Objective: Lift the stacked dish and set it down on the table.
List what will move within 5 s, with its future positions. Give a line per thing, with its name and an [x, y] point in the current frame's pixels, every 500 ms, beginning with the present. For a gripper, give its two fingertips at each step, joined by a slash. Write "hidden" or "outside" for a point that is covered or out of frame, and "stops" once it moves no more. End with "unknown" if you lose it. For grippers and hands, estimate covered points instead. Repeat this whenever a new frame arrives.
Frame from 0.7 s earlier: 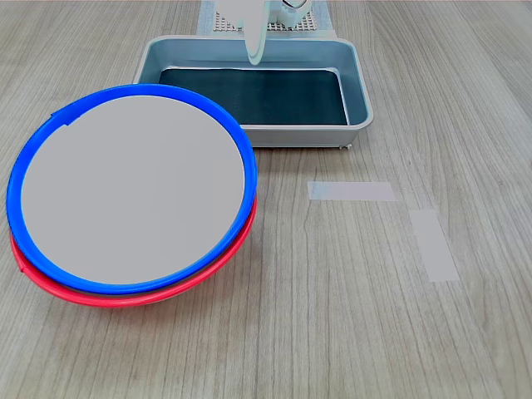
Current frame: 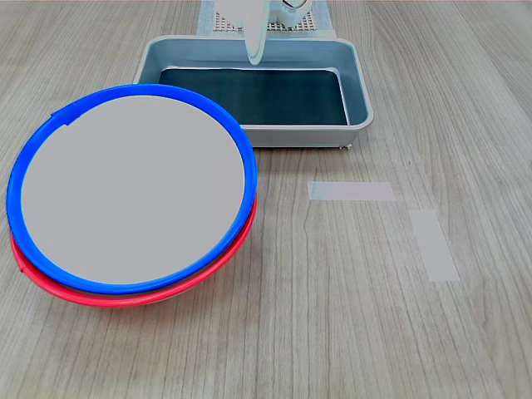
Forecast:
blue-rimmed white dish: [132, 190] [132, 190] [132, 190] [132, 190] [132, 190] [137, 183] [220, 161] [364, 172] [387, 210] [381, 215] [378, 213]
white robot gripper: [253, 57]/[254, 64] [249, 54]/[250, 61] [244, 50]/[246, 58] [212, 60]/[218, 67] [138, 90]/[155, 96] [149, 121]/[159, 116] [214, 93]/[216, 93] [317, 101]/[310, 98] [339, 143]/[327, 134] [316, 113]/[307, 108] [279, 54]/[278, 58]

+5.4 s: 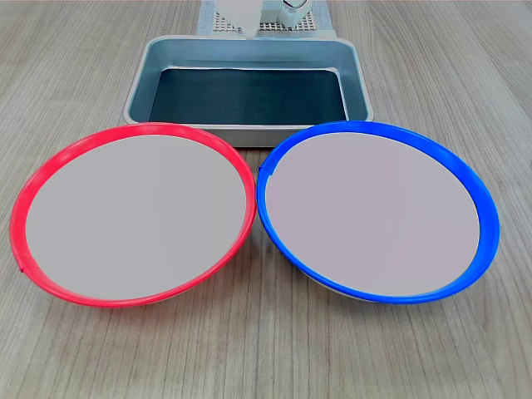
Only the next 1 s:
white robot gripper: [249, 32]/[251, 38] [249, 54]/[251, 61] [249, 56]/[251, 63]

